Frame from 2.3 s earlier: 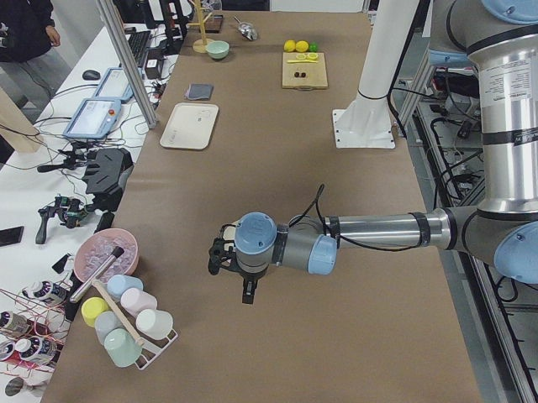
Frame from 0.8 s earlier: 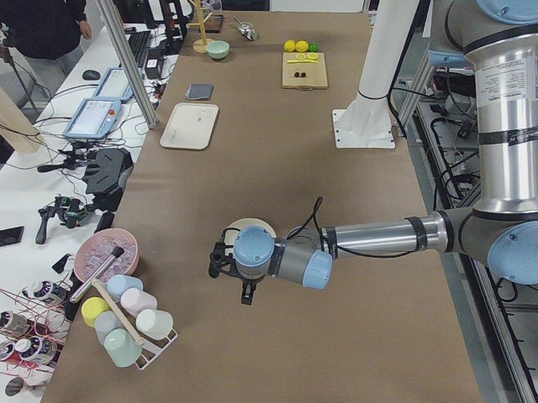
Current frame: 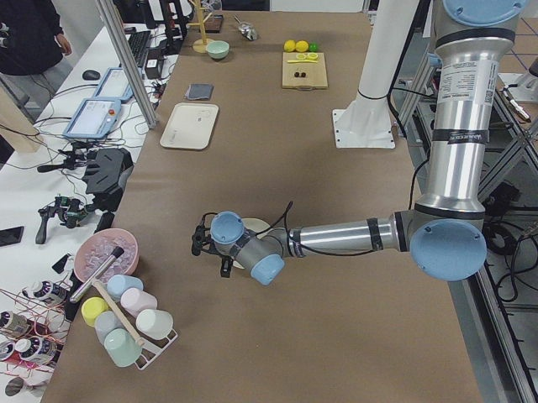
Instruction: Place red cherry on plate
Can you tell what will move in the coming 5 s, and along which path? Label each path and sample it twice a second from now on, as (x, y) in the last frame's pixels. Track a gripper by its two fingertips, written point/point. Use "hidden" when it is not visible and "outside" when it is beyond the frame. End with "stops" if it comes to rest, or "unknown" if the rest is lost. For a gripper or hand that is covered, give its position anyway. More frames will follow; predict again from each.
round cream plate: (250, 243) (251, 242) (252, 240) (252, 239) (256, 226) (253, 199) (242, 156) (244, 135) (251, 124) (257, 118) (258, 122)
robot's left gripper: (228, 271)/(233, 245) (233, 277)/(239, 252) (239, 275)/(244, 254) (245, 267)/(246, 263) (254, 258)/(255, 256) (247, 223)/(247, 221) (237, 179)/(237, 178) (245, 156)/(245, 154) (254, 137)/(253, 136) (261, 133)/(261, 132) (262, 138)/(262, 137)

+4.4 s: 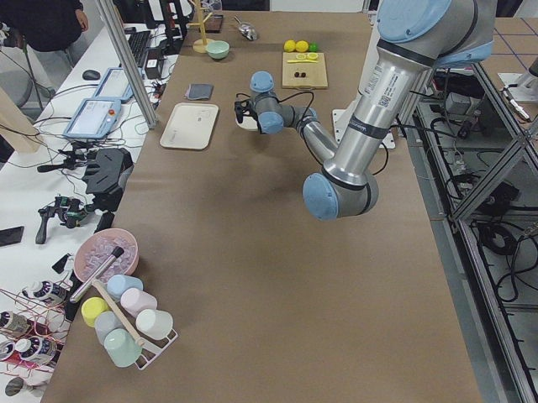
robot's left gripper: (260, 133)/(260, 132) (263, 137)/(262, 136) (262, 140)/(262, 139) (263, 143)/(262, 134) (255, 154)/(253, 136) (237, 194)/(238, 171) (232, 217)/(235, 192) (231, 217)/(235, 191) (234, 213)/(240, 187) stops
robot's right gripper: outside outside outside outside outside outside (263, 5)/outside (281, 11)/(280, 4) (286, 26)/(285, 17) (284, 54)/(285, 45) (291, 68)/(291, 58)

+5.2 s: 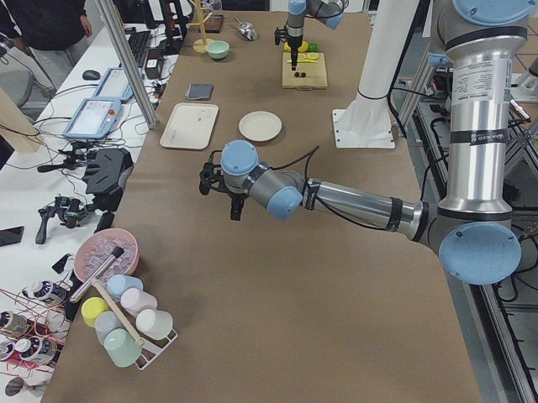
pair of dark red cherries: (300, 75) (300, 75) (300, 75) (300, 75) (300, 75) (298, 65) (293, 46) (277, 50) (270, 77) (266, 101) (265, 111)
robot's left gripper: (237, 215)/(242, 189) (235, 213)/(240, 187) (233, 210)/(238, 184) (233, 210)/(238, 184) (233, 210)/(238, 185) (231, 210)/(236, 184) (230, 210)/(235, 184) (229, 210)/(234, 184) (229, 211)/(234, 185) (224, 213)/(229, 187) (223, 214)/(227, 189)
robot's right gripper: (293, 71)/(293, 61) (295, 72)/(294, 62) (295, 76)/(294, 67) (294, 76)/(294, 69) (295, 75)/(295, 74) (294, 64)/(294, 64) (287, 42)/(287, 42) (271, 46)/(271, 46) (263, 74)/(263, 73) (259, 99)/(259, 99) (259, 113)/(259, 113)

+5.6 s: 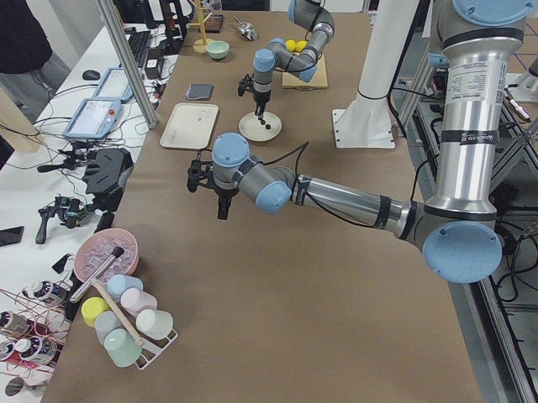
robot's left gripper: (223, 215)/(227, 189) (223, 214)/(227, 188) (222, 212)/(227, 186) (223, 212)/(228, 187) (225, 214)/(230, 188) (242, 237)/(247, 210) (244, 262)/(250, 234) (241, 254)/(248, 226) (235, 243)/(241, 216) (233, 251)/(238, 224) (228, 293)/(233, 263)
robot's right gripper: (259, 120)/(259, 119) (259, 120)/(259, 120) (258, 123)/(261, 114) (265, 100)/(270, 89) (258, 66)/(262, 55) (250, 43)/(250, 33) (251, 12)/(246, 3) outside outside outside outside

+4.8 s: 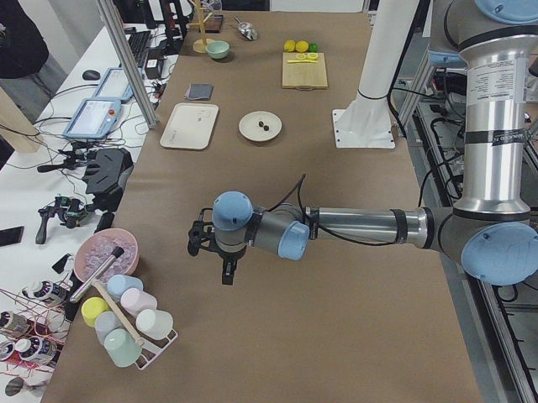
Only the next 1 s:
robot's left gripper: (229, 277)/(234, 248) (227, 303)/(231, 271) (225, 306)/(230, 274)

